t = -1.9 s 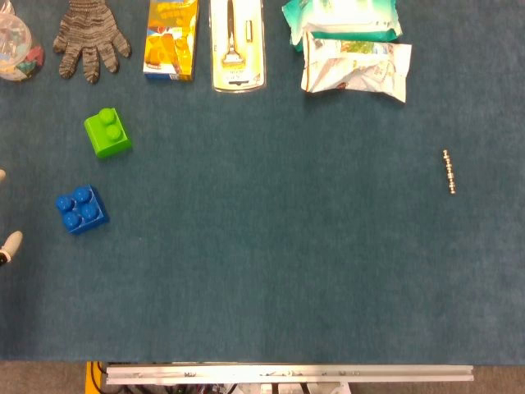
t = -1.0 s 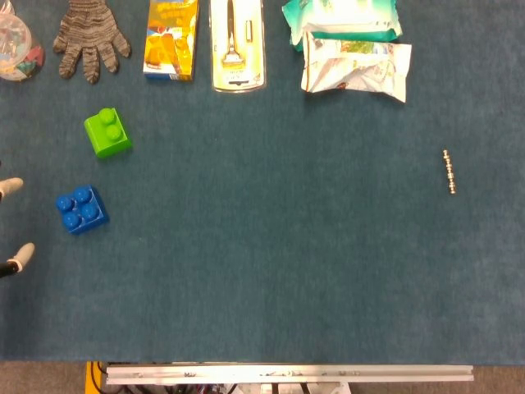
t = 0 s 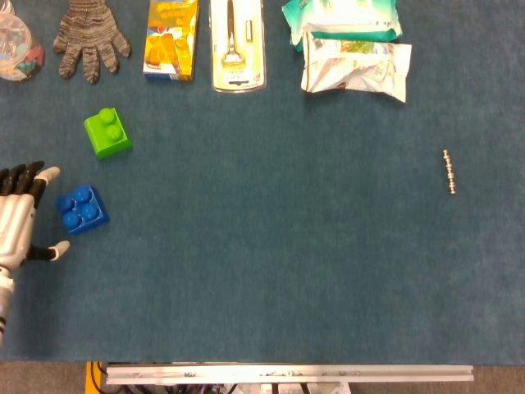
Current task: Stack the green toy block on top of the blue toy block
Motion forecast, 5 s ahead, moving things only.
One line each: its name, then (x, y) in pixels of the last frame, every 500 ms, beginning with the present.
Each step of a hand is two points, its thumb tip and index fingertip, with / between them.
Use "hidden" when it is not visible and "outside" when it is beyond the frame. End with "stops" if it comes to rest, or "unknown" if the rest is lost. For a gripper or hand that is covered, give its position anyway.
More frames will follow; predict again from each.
blue toy block: (82, 210) (82, 210) (85, 209) (99, 205) (137, 203) (183, 204) (199, 194) (198, 190) (198, 185) stops
five-fingered robot hand: (67, 244)/(57, 170) (80, 238)/(71, 170) (84, 235)/(77, 176) (101, 230)/(95, 179) (137, 226)/(136, 179) (181, 227)/(185, 181) (198, 217)/(200, 171) (197, 213)/(198, 167) (185, 206)/(187, 143) (154, 185)/(152, 117) (134, 167)/(127, 94)

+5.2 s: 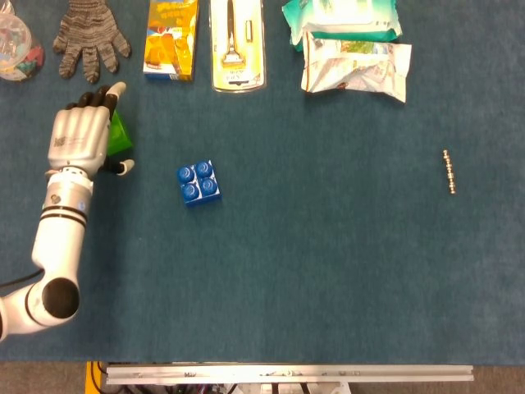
green toy block: (107, 133) (107, 133) (107, 133) (107, 133) (112, 132) (132, 139) (148, 151) (168, 163) (184, 171) (193, 174) (195, 177)
five-fingered robot hand: (132, 163)/(123, 85) (126, 163)/(119, 85) (112, 157)/(101, 91) (112, 154)/(103, 103) (116, 154)/(106, 106) (133, 163)/(127, 113) (148, 176)/(143, 125) (167, 189)/(164, 137) (183, 196)/(181, 144) (192, 199)/(191, 147) (195, 201)/(194, 149)

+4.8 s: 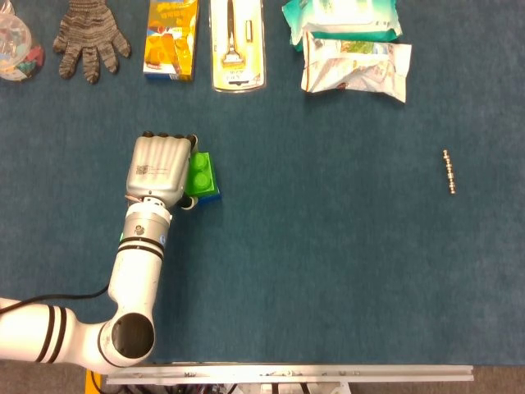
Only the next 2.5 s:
five-fingered robot hand: (195, 200)/(194, 148) (194, 203)/(193, 150) (195, 205)/(194, 153) (196, 204)/(195, 141) (188, 192)/(187, 120) (176, 176)/(172, 98)

